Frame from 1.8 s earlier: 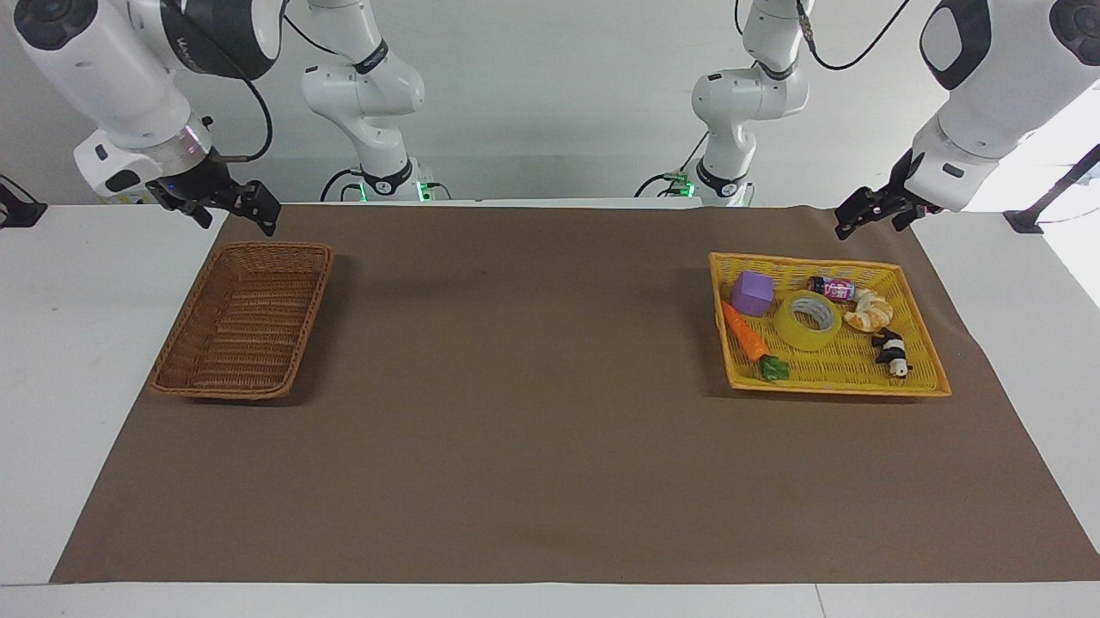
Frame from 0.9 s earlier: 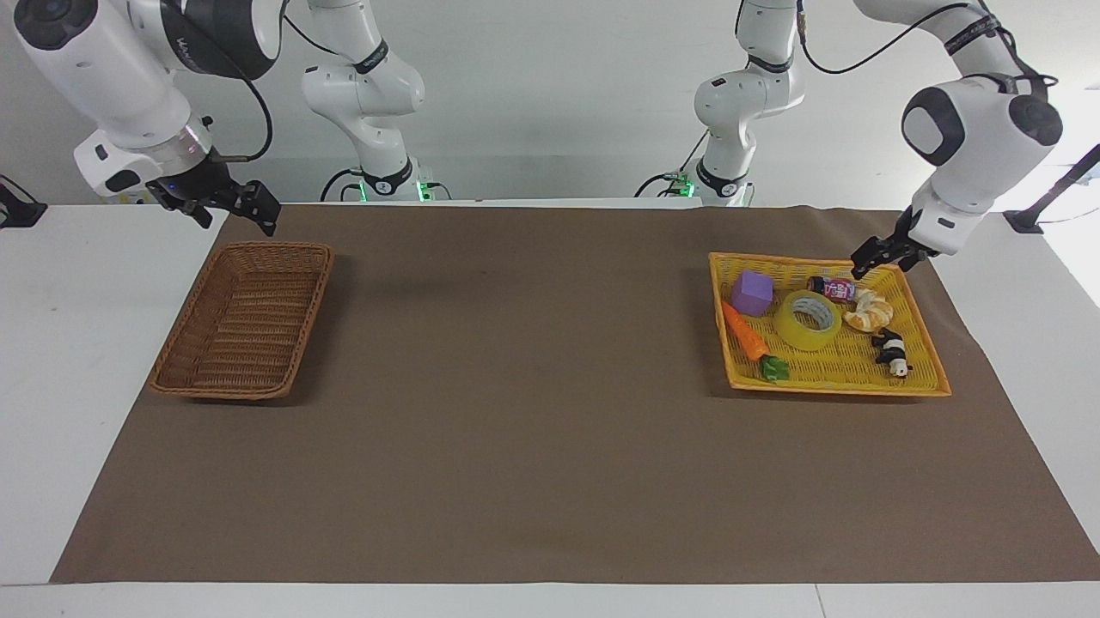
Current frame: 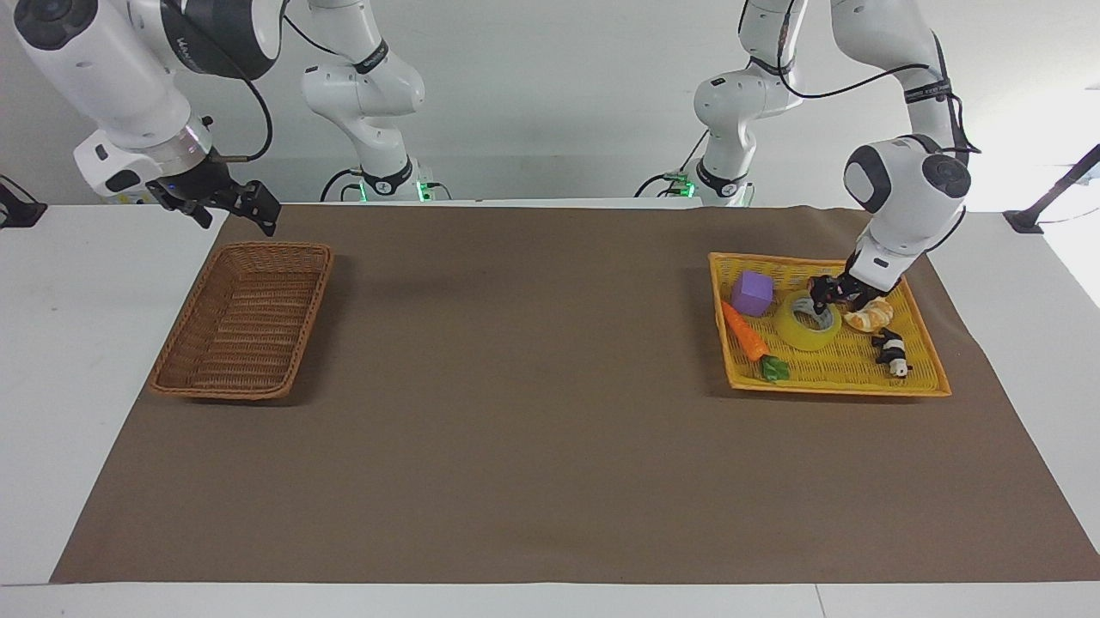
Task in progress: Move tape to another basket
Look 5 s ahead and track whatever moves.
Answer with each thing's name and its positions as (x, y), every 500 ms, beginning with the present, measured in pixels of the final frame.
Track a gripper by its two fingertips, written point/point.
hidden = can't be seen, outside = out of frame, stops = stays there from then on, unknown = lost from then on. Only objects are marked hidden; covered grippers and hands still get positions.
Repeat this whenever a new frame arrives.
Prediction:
yellow tape roll: (808, 321) (808, 321) (806, 320) (811, 316) (761, 311) (665, 298) (624, 281) (612, 273) stops
robot's left gripper: (819, 311)/(857, 307) (809, 321)/(846, 317) (808, 323)/(836, 320) (819, 321)/(828, 320) (791, 318)/(801, 316) (656, 298)/(666, 296) (622, 276)/(631, 275) stops
robot's right gripper: (210, 223)/(269, 230) (210, 223)/(269, 230) (210, 223)/(269, 230) (210, 223)/(269, 230) (210, 223)/(269, 230) (210, 223)/(269, 230) (210, 223)/(269, 230) (285, 231)/(330, 216) (459, 261)/(489, 231) (554, 275)/(586, 249) (570, 282)/(601, 258)

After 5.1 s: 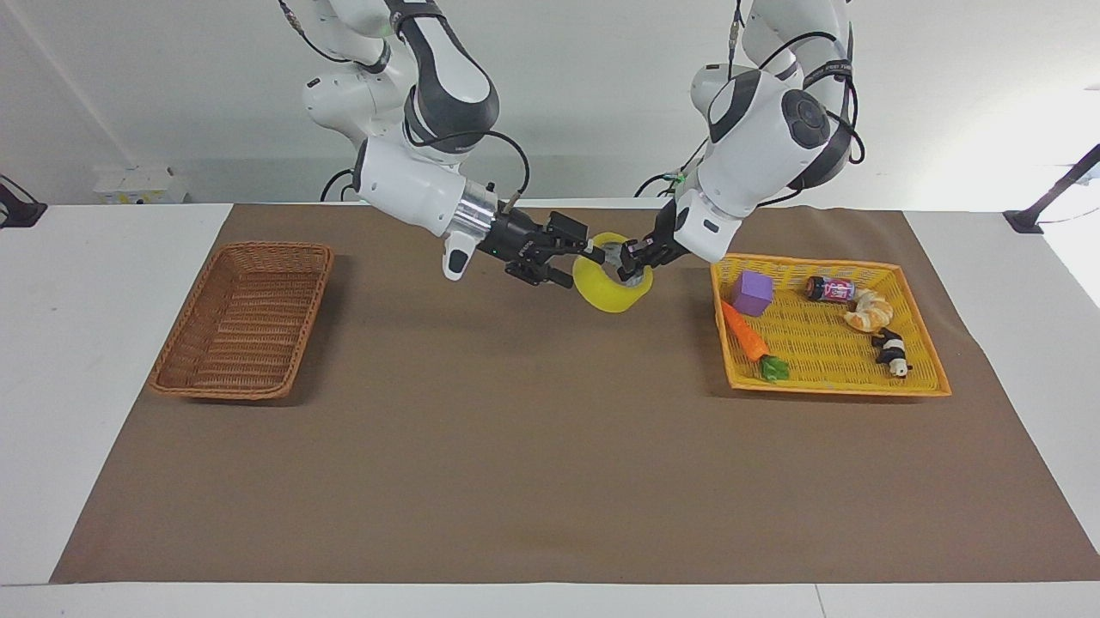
yellow tape roll: (612, 273) (612, 273) (612, 273) (612, 273) (612, 275) (607, 275) (425, 295) (273, 264) (263, 282) (264, 296) (261, 306)
robot's left gripper: (623, 277)/(632, 275) (623, 278)/(633, 276) (623, 278)/(633, 276) (622, 278)/(634, 275) (692, 252)/(731, 241) (872, 263)/(916, 252) (873, 263)/(918, 252) (867, 263)/(914, 253) (858, 261)/(907, 252) (849, 249)/(903, 241) (854, 246)/(909, 239)
robot's right gripper: (572, 282)/(601, 259) (583, 278)/(601, 263) (583, 277)/(601, 262) (583, 277)/(601, 262) (583, 278)/(601, 264) (566, 284)/(583, 269) (385, 304)/(397, 288) (239, 266)/(248, 250) (239, 288)/(246, 273) (242, 305)/(250, 290) (240, 310)/(249, 295)

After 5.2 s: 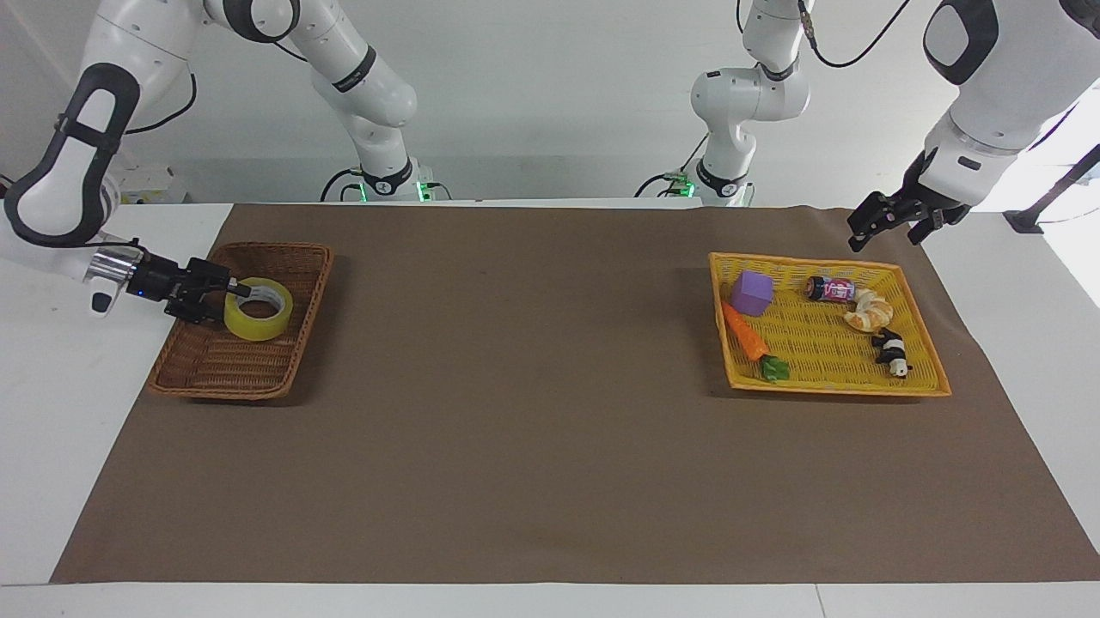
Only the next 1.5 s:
robot's right gripper: (234, 317)/(250, 294) (183, 318)/(224, 291) (202, 249)/(259, 237) (185, 214)/(250, 211)

